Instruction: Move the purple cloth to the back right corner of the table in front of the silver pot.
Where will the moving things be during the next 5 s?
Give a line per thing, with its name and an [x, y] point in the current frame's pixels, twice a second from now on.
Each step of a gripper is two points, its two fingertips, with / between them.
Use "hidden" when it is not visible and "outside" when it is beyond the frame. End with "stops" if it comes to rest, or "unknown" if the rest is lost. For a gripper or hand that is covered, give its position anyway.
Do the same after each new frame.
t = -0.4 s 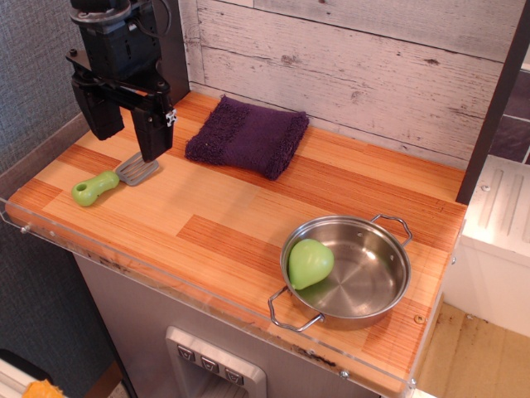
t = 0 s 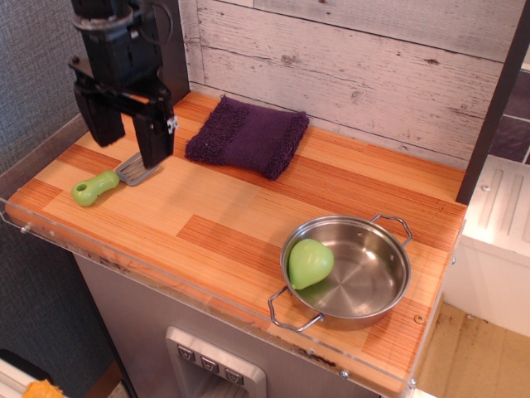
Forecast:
purple cloth: [248, 137] [248, 137] [248, 137] [248, 137] [248, 137] [257, 142] [315, 166] [374, 181] stops
black robot gripper: [110, 143]/[154, 164] [144, 135]/[189, 154] [177, 128]/[223, 144] [211, 120]/[258, 135] [217, 135]/[264, 150] [227, 140]/[274, 155] [283, 158]/[332, 180] [341, 163]/[393, 190] [335, 129]/[396, 147] [219, 75]/[273, 92] [152, 72]/[204, 89]

